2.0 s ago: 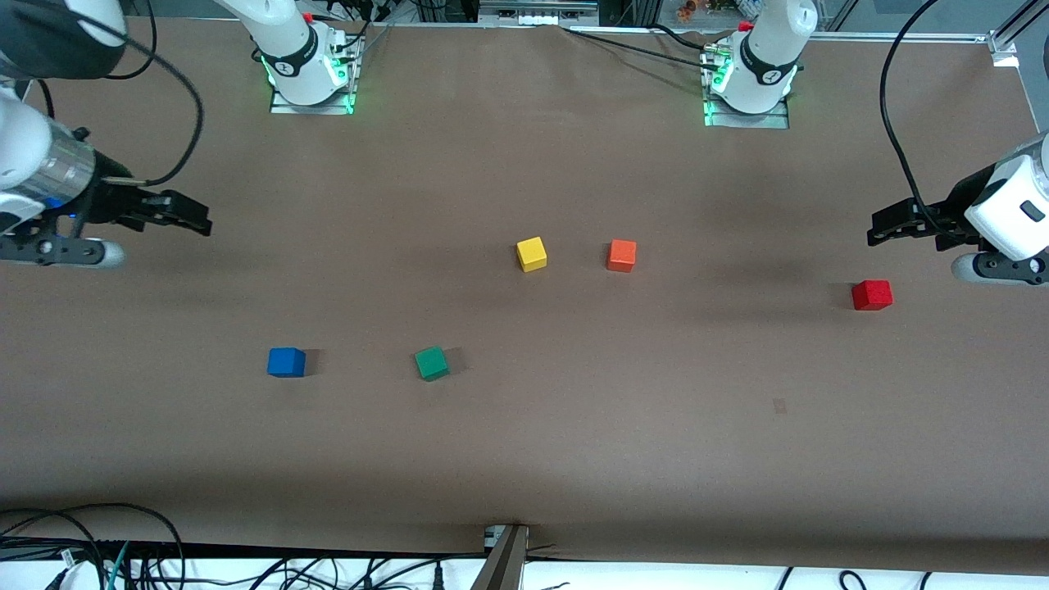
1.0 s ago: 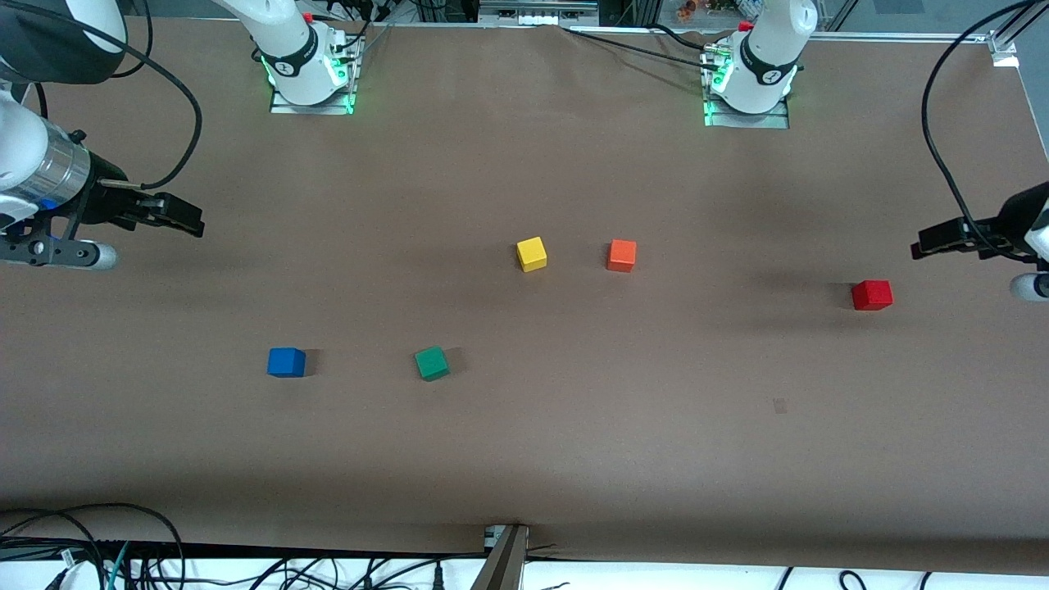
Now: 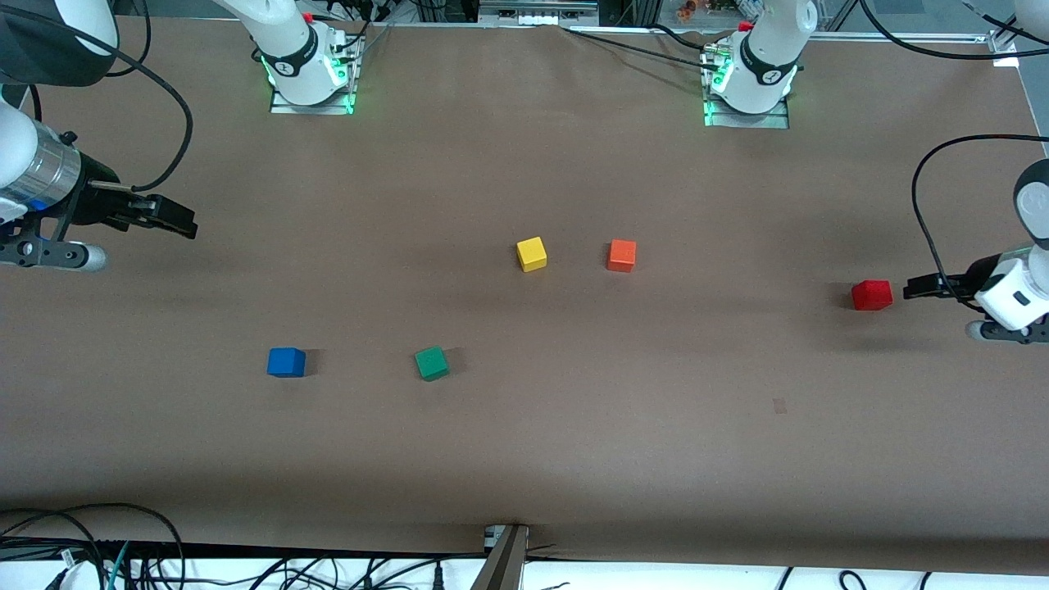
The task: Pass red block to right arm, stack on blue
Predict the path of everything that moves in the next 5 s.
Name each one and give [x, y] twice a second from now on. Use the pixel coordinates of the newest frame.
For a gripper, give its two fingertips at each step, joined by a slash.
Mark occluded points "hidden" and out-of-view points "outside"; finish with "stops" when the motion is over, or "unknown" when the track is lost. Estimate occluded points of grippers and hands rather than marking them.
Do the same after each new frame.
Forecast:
red block: [872, 295] [872, 295] [872, 295] [872, 295] [872, 295] [875, 297] [851, 313] [801, 340] [739, 353] [665, 351] [631, 363]
robot's left gripper: [907, 294]/[957, 296] [881, 285]/[926, 288] [866, 283]/[910, 286] [857, 284]/[899, 288] [854, 288]/[893, 292] [864, 295]/[890, 297] [861, 307]/[887, 311] [793, 334]/[819, 346] [729, 344]/[756, 362] [650, 337]/[676, 360] [619, 348]/[645, 373]
robot's right gripper: [130, 225]/[191, 233] [129, 226]/[190, 234] [128, 230]/[189, 237] [124, 230]/[184, 238] [123, 233]/[183, 240] [120, 235]/[181, 243] [119, 237]/[180, 245] [122, 239]/[183, 247] [149, 247]/[210, 243] [220, 242]/[258, 227] [307, 273]/[316, 266]

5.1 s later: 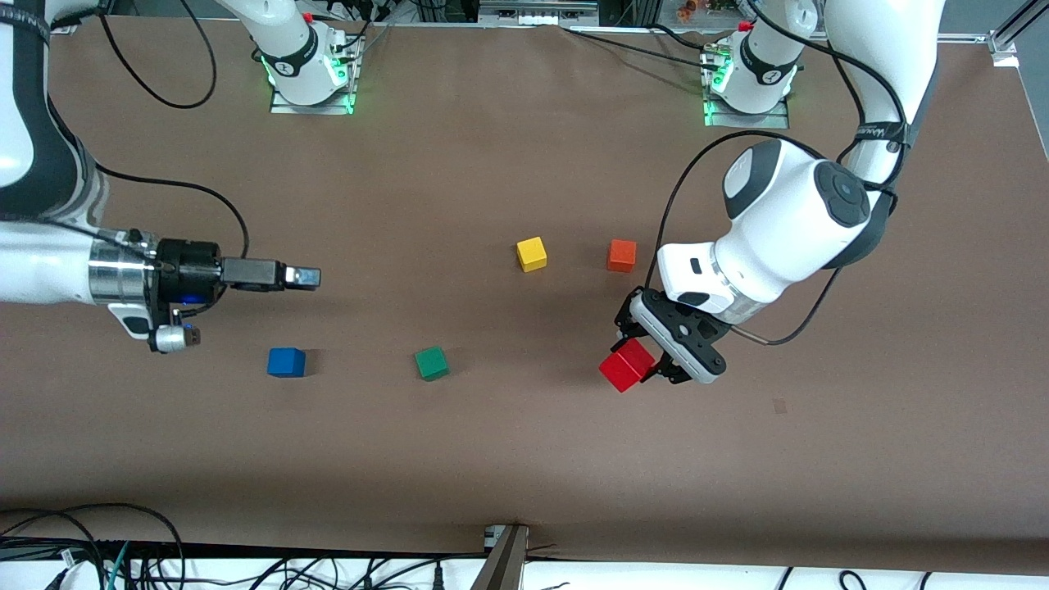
red block: [626, 365] [607, 370] [576, 360] [550, 353] [514, 342] [495, 344] [493, 351] [485, 355] [452, 366] [389, 366] [313, 362]
robot's left gripper: [616, 349]/[641, 375] [607, 356]/[625, 387] [570, 338]/[585, 373] [550, 332]/[564, 370] [512, 323]/[525, 360] [490, 324]/[503, 362] [490, 331]/[504, 368] [490, 332]/[504, 370] [491, 316]/[514, 380] [545, 345]/[569, 404] [624, 356]/[657, 406]
robot's right gripper: [315, 281]/[320, 276] [378, 317]/[368, 322] [439, 328]/[427, 341] [471, 347]/[468, 356] [479, 349]/[475, 356] [490, 346]/[488, 352] [495, 349]/[494, 354] [494, 352]/[492, 356] [458, 368]/[455, 372] [389, 373]/[394, 373] [305, 375]/[321, 368]

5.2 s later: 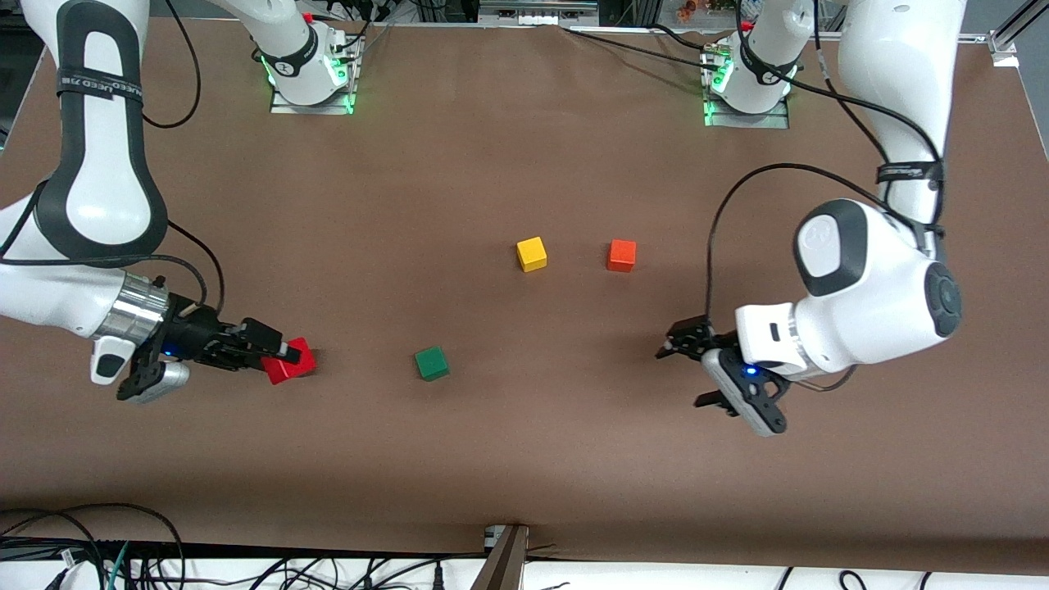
red block: [288, 361] [260, 352] [253, 349] [253, 350] [256, 355] [260, 360] [264, 363] [267, 363] stops
robot's left gripper: [660, 355]/[695, 399] [740, 326]/[792, 356] [844, 284]/[911, 306] [898, 247]/[966, 262] [890, 241]/[957, 247] [895, 225]/[961, 229] [895, 226]/[958, 230] [898, 227]/[961, 230] [895, 227]/[959, 231] stops
robot's right gripper: [279, 367]/[298, 359] [234, 351]/[259, 345] [237, 352]/[264, 348] [239, 354]/[268, 351] [234, 357]/[263, 354] [244, 362]/[273, 360] [249, 365]/[279, 363] stops

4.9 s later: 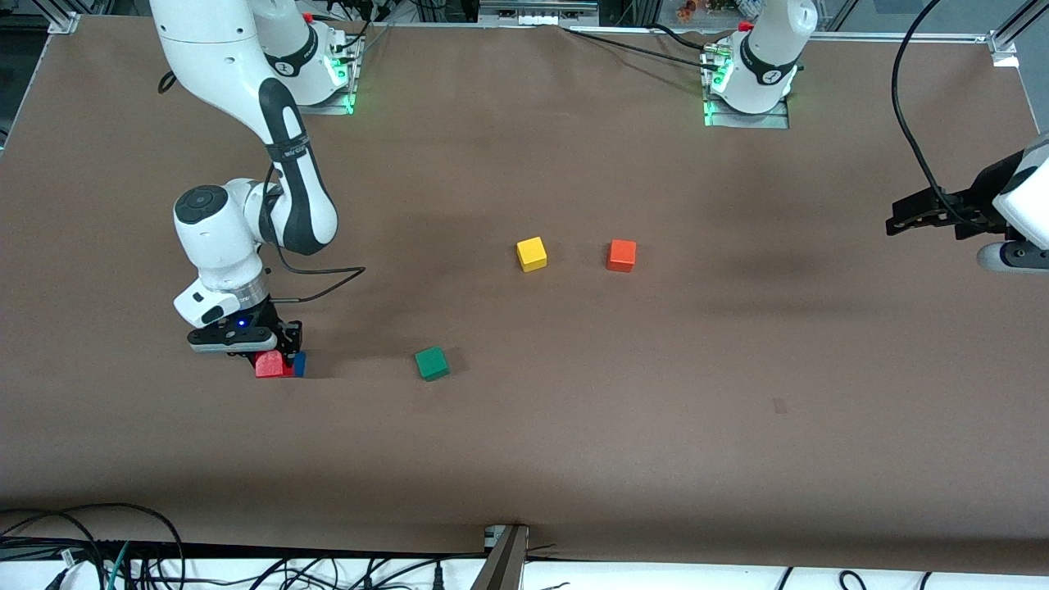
robot's right gripper: [258, 366]/[287, 364] [255, 364]/[285, 363] [255, 364]/[284, 363] [249, 363]/[288, 362] [242, 361]/[290, 360] [231, 365]/[279, 364] [212, 367]/[262, 365] [206, 353]/[257, 353] [186, 308]/[240, 312] [66, 258]/[121, 268] [76, 222]/[134, 226]

